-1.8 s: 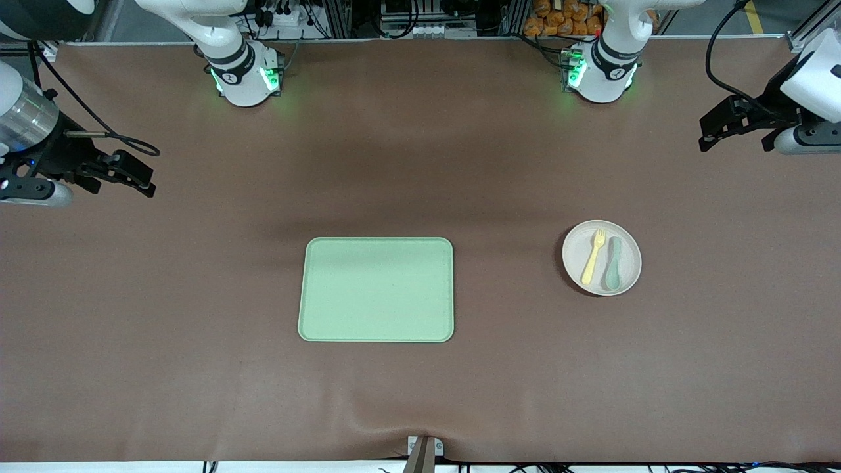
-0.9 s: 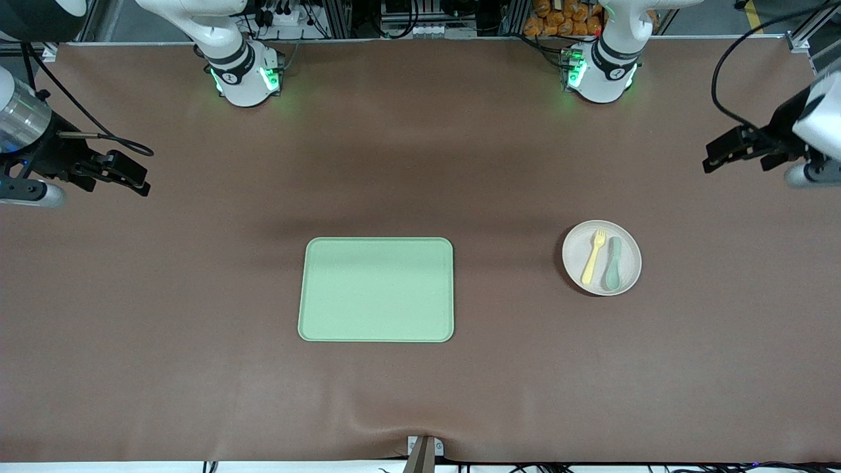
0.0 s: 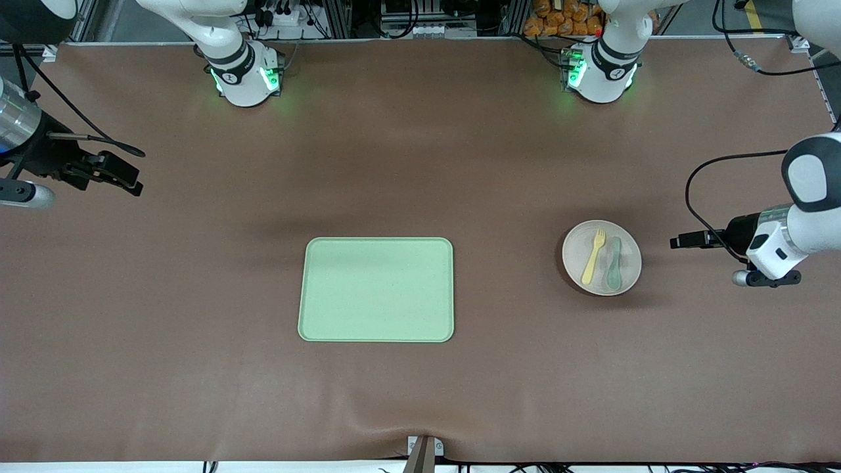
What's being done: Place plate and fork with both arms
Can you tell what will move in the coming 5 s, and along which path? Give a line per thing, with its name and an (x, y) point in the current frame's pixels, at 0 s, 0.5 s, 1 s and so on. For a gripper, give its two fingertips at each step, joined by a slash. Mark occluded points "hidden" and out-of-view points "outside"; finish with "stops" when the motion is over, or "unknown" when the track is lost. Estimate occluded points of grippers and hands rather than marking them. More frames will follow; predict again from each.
round beige plate: (602, 258) (602, 258) (602, 258) (602, 258) (600, 261) (593, 268) (567, 280) (513, 280) (460, 280) (415, 281) (409, 286)
yellow fork: (593, 258) (593, 258) (593, 258) (593, 258) (592, 261) (586, 269) (560, 281) (508, 281) (456, 281) (412, 283) (405, 286)
pale green spoon: (614, 264) (614, 264) (614, 264) (614, 264) (613, 266) (607, 273) (581, 286) (528, 285) (474, 285) (430, 284) (425, 288)
robot's left gripper: (673, 244)/(704, 243) (659, 263)/(686, 263) (641, 264)/(665, 266) (634, 262)/(646, 263) (633, 262)/(638, 262) (633, 265)/(634, 265) (602, 286)/(603, 286) (528, 292)/(529, 292) (466, 281)/(467, 282) (450, 276)/(452, 276) (444, 280)/(447, 280)
robot's right gripper: (89, 186)/(138, 191) (86, 186)/(136, 191) (84, 186)/(134, 191) (84, 186)/(134, 191) (84, 186)/(134, 191) (84, 186)/(134, 191) (84, 186)/(134, 191) (85, 187)/(134, 193) (93, 199)/(140, 203) (102, 207)/(147, 208) (117, 216)/(161, 217)

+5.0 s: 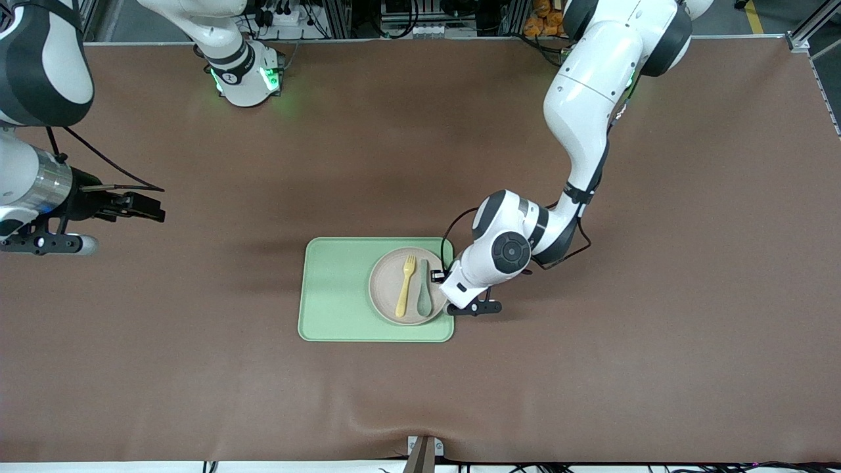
robot's left gripper: (443, 280)/(447, 280) (431, 287)/(459, 285) (473, 284)/(515, 284) (558, 259)/(605, 253) (628, 223)/(676, 215) (685, 204)/(733, 193) (710, 195)/(761, 184) (725, 189)/(779, 182) (721, 182)/(776, 175) stops
robot's right gripper: (117, 216)/(161, 217) (133, 223)/(180, 224) (203, 253)/(249, 254) (273, 267)/(316, 271) (331, 274)/(371, 276) (368, 276)/(401, 278) (385, 274)/(410, 276) (392, 274)/(415, 277) (396, 272)/(416, 275) stops

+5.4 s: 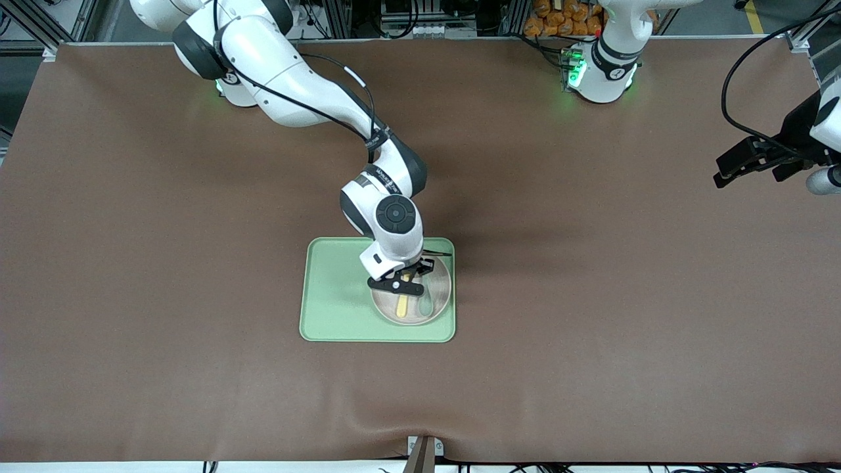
yellow fork: (406, 286) (386, 296) (347, 310) (338, 306) (343, 301) stops
robot's right gripper: (401, 272)/(411, 273) (387, 278)/(397, 281) (339, 293)/(350, 295) (334, 289)/(345, 291) (336, 283)/(348, 285) (301, 282)/(338, 287) (210, 261)/(253, 269) (133, 237)/(179, 246) (109, 210)/(155, 215) (72, 210)/(123, 214) (50, 202)/(104, 205)

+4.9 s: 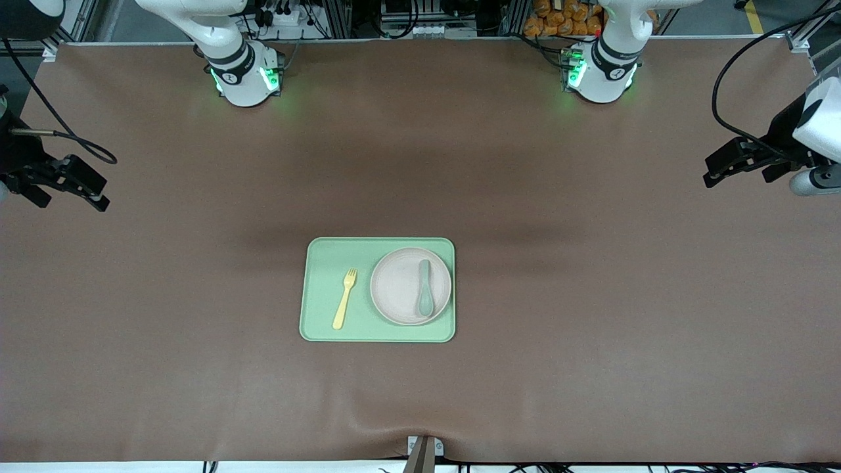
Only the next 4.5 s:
robot's right gripper: (50, 204)/(104, 207) (50, 190)/(105, 194) stops

